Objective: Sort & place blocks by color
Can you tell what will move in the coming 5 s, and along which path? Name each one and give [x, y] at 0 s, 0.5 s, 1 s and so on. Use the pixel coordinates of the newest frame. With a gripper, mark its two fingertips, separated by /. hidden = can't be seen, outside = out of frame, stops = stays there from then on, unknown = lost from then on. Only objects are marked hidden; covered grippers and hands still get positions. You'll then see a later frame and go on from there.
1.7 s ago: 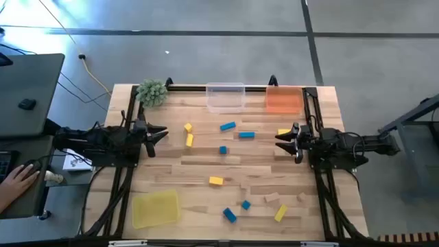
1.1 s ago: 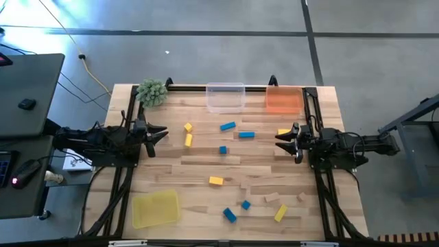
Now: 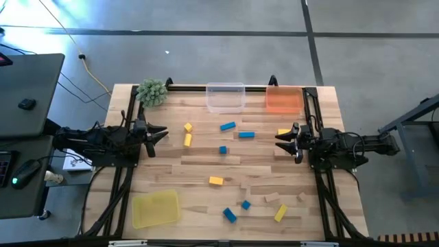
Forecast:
robot's right gripper: [275, 143]/[275, 137] [275, 143]/[275, 137] [275, 143]/[275, 137] [275, 143]/[275, 137] [275, 141]/[275, 135] [282, 125]/[284, 118] [293, 105]/[298, 97] [278, 112]/[285, 104] [261, 127]/[266, 118] [251, 135]/[253, 126] [248, 136]/[249, 127]

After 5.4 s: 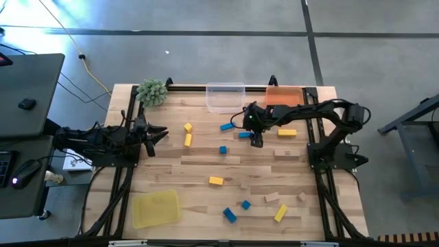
blue rectangular block: [246, 134] [246, 134] [246, 133] [247, 129] [256, 110] [270, 90] [279, 86] [281, 94] [282, 100] hidden hidden
robot's right gripper: [249, 137]/[249, 129] [249, 138]/[250, 130] [250, 137]/[251, 135] [249, 133]/[251, 130] [257, 114]/[259, 111] [274, 93]/[277, 91] [283, 90]/[286, 88] [283, 103]/[286, 101] [285, 107]/[288, 105] [284, 107]/[288, 105] [281, 105]/[288, 103]

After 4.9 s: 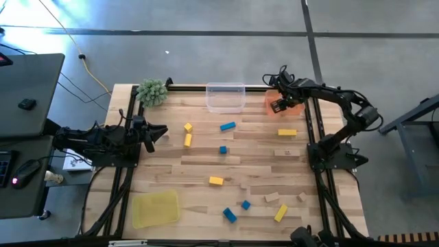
robot's left gripper: [167, 127]/[168, 129] [164, 121]/[166, 126] [163, 117]/[166, 124] [167, 121]/[170, 128] [170, 124]/[174, 128] [164, 123]/[170, 123] [159, 127]/[165, 126] [160, 131]/[167, 131] [162, 133]/[168, 132] [161, 134]/[168, 134] [165, 137]/[169, 138]
robot's right gripper: [282, 107]/[289, 104] [278, 99]/[284, 97] [269, 91]/[275, 89] [265, 95]/[271, 92] stops

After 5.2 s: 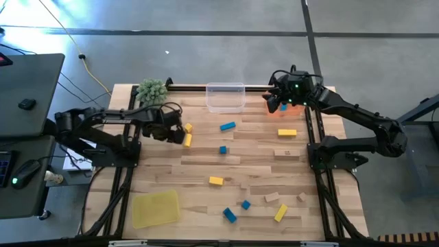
natural wood cube: [165, 139] hidden hidden hidden hidden hidden hidden hidden hidden hidden [156, 207]
robot's left gripper: [168, 140]/[172, 141] [181, 146]/[185, 148] [170, 179]/[172, 183] [156, 198]/[157, 203] [157, 202]/[158, 207] [156, 203]/[157, 210] [158, 206]/[159, 214] [162, 216]/[165, 223] [174, 223]/[177, 228] [183, 215]/[187, 219] [198, 200]/[202, 204]
robot's right gripper: [262, 95]/[267, 91] [258, 101]/[261, 98] [252, 113]/[256, 110] [249, 124]/[253, 120] [250, 138]/[254, 134] [259, 159]/[263, 155] [270, 182]/[273, 176] [279, 195]/[279, 186] [288, 209]/[282, 197] [289, 216]/[282, 205] [286, 216]/[279, 206]

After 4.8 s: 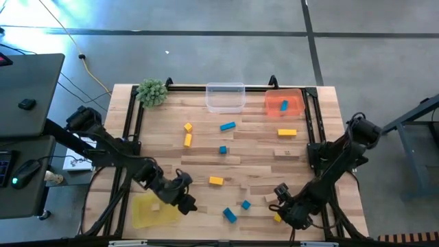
yellow rectangular block: [281, 213] [281, 213] [279, 212] [272, 209] [256, 200] [239, 178] [226, 145] [230, 113] [231, 99] [231, 94] [231, 93]
robot's left gripper: [193, 206]/[197, 209] [205, 187]/[209, 191] [209, 171]/[213, 175] [207, 160]/[210, 164] [205, 150]/[207, 154] [204, 141]/[207, 146] [201, 134]/[204, 138] [200, 130]/[203, 134] [198, 124]/[202, 128] stops
robot's right gripper: [287, 215]/[280, 205] [285, 215]/[278, 205] [283, 213]/[281, 209] [277, 214]/[276, 210] [259, 206]/[259, 202] [240, 184]/[240, 180] [230, 150]/[231, 146] [232, 117]/[233, 114] [232, 87]/[234, 84] [232, 91]/[234, 88] [232, 97]/[233, 95]

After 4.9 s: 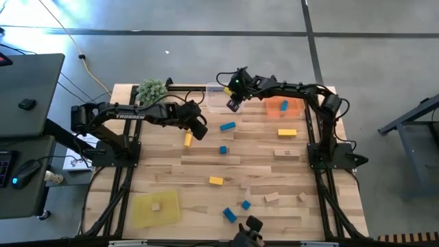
yellow rectangular block: [230, 93] [233, 95] [233, 99] stops
robot's left gripper: [197, 122]/[201, 126] [198, 122]/[201, 126] [198, 122]/[202, 126] [198, 122]/[202, 126] [199, 121]/[203, 125] [204, 121]/[208, 127] [211, 127]/[213, 135] [212, 132]/[214, 140] [211, 141]/[212, 149] [211, 156]/[211, 164] [209, 164]/[210, 172]
robot's right gripper: [231, 97]/[233, 94] [233, 99]/[235, 96] [234, 101]/[236, 98] [233, 101]/[237, 97] [229, 93]/[233, 89] [225, 85]/[229, 80] [232, 83]/[237, 77] [240, 98]/[246, 92] [239, 117]/[244, 111] [239, 128]/[244, 123] [239, 131]/[244, 125]

